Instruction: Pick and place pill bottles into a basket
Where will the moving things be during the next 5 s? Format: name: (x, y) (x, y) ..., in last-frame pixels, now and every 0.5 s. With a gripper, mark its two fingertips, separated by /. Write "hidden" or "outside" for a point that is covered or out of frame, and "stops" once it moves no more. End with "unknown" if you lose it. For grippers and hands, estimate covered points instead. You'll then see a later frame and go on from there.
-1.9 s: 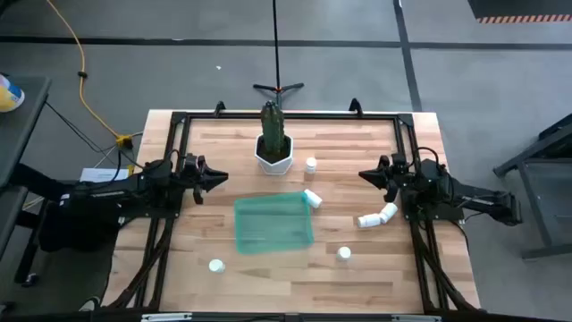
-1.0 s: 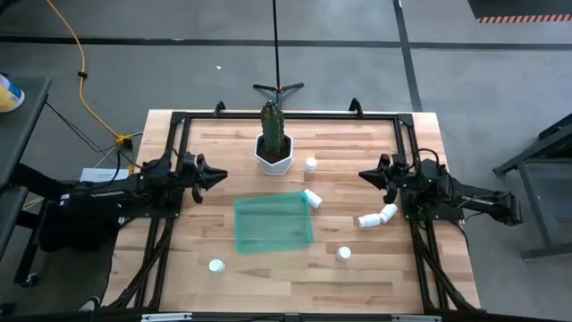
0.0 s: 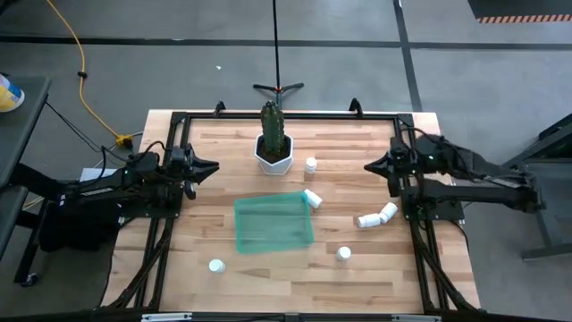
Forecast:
robot's right gripper: (362, 169)/(362, 169) (363, 181)/(363, 181) (367, 189)/(367, 189) (367, 188)/(367, 188) (365, 189)/(366, 185) (366, 206)/(370, 192) (363, 229)/(363, 213) (364, 236)/(365, 219) (359, 232)/(361, 215) stops

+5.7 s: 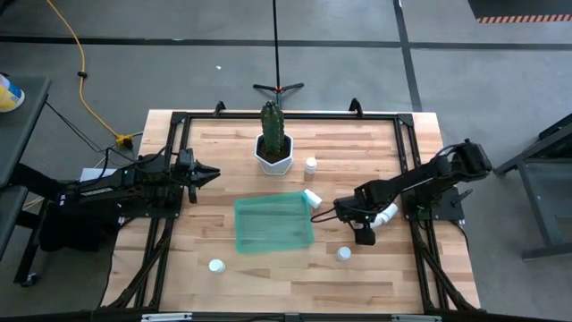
white pill bottle: (371, 223) (372, 225) (374, 226) (372, 226) (363, 223) (338, 209) (299, 190) (271, 190) (259, 201) (258, 211) (253, 214)
robot's right gripper: (360, 236)/(359, 221) (363, 236)/(363, 222) (364, 233)/(364, 224) (364, 232)/(363, 224) (354, 229)/(353, 222) (326, 215)/(326, 206) (287, 188)/(287, 180) (261, 193)/(260, 184) (251, 205)/(251, 196) (250, 215)/(250, 206) (247, 216)/(247, 207)

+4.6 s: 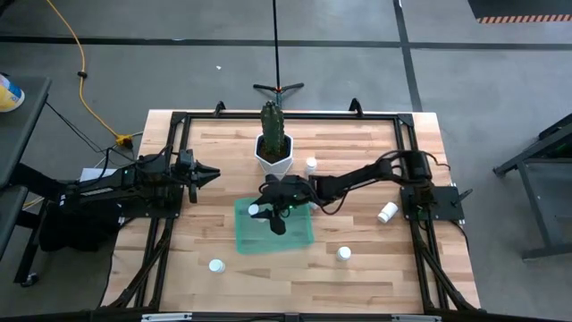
white pill bottle: (257, 213) (252, 214) (249, 213) (248, 212) (242, 216) (237, 219) (239, 216) stops
green plastic basket: (273, 223) (273, 223) (273, 223) (273, 223) (270, 224) (267, 224) (266, 223) (265, 222) stops
robot's right gripper: (251, 216)/(250, 208) (246, 215)/(246, 207) (244, 214)/(243, 206) (243, 211)/(242, 202) (226, 221)/(225, 213) (233, 224)/(232, 216) (235, 223)/(235, 215) (234, 221)/(235, 207) (234, 223)/(234, 212) (230, 221)/(228, 210) (255, 215)/(255, 203)

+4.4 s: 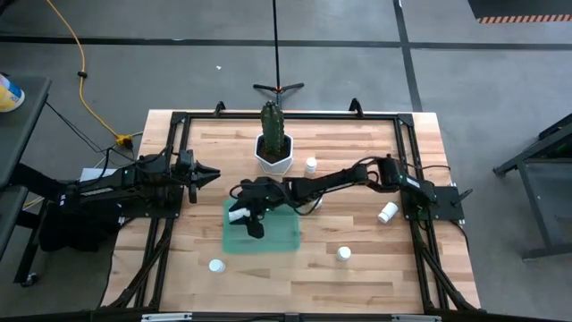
robot's right gripper: (230, 223)/(228, 212) (249, 217)/(248, 206) (274, 203)/(276, 192) (290, 195)/(297, 186) (304, 194)/(311, 186) (302, 194)/(311, 185) (305, 195)/(315, 186) (305, 196)/(315, 186) (303, 200)/(312, 190) (303, 199)/(312, 189) (300, 203)/(310, 192)

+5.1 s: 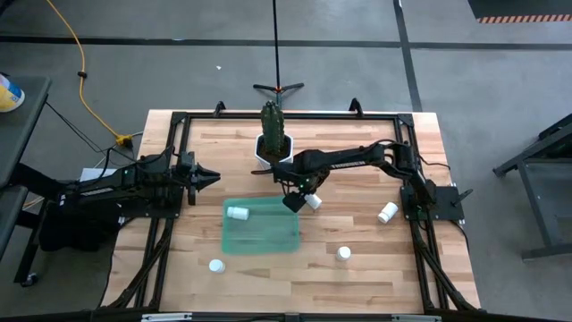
white pill bottle: (312, 199) (311, 202) (311, 203) (313, 204) (314, 204) (312, 204) (305, 205) (282, 207) (262, 212) (248, 218) (241, 221)
robot's right gripper: (300, 203)/(310, 192) (302, 205)/(311, 194) (303, 205)/(310, 196) (304, 203)/(309, 197) (306, 203)/(310, 197) (306, 206)/(311, 200) (292, 205)/(297, 198) (269, 208)/(272, 200) (255, 214)/(257, 204) (238, 221)/(241, 211) (231, 225)/(235, 217)

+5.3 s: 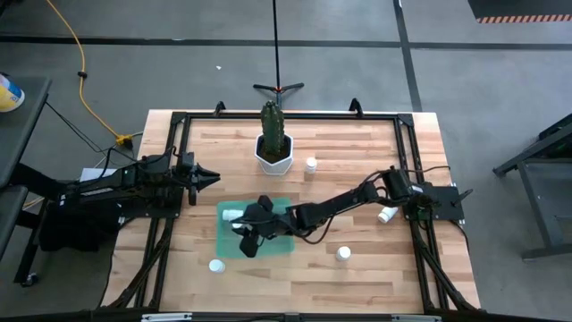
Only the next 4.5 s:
white pill bottle: (242, 224) (243, 224) (240, 224) (236, 225) (223, 233) (229, 237) (226, 236) (223, 232) (225, 233) (228, 233)
robot's right gripper: (233, 228)/(237, 220) (234, 228)/(237, 219) (230, 229)/(233, 220) (227, 228)/(229, 220) (215, 237)/(216, 228) (221, 241)/(222, 232) (218, 240)/(220, 231) (213, 234)/(215, 225) (215, 235)/(217, 226) (218, 234)/(222, 221)

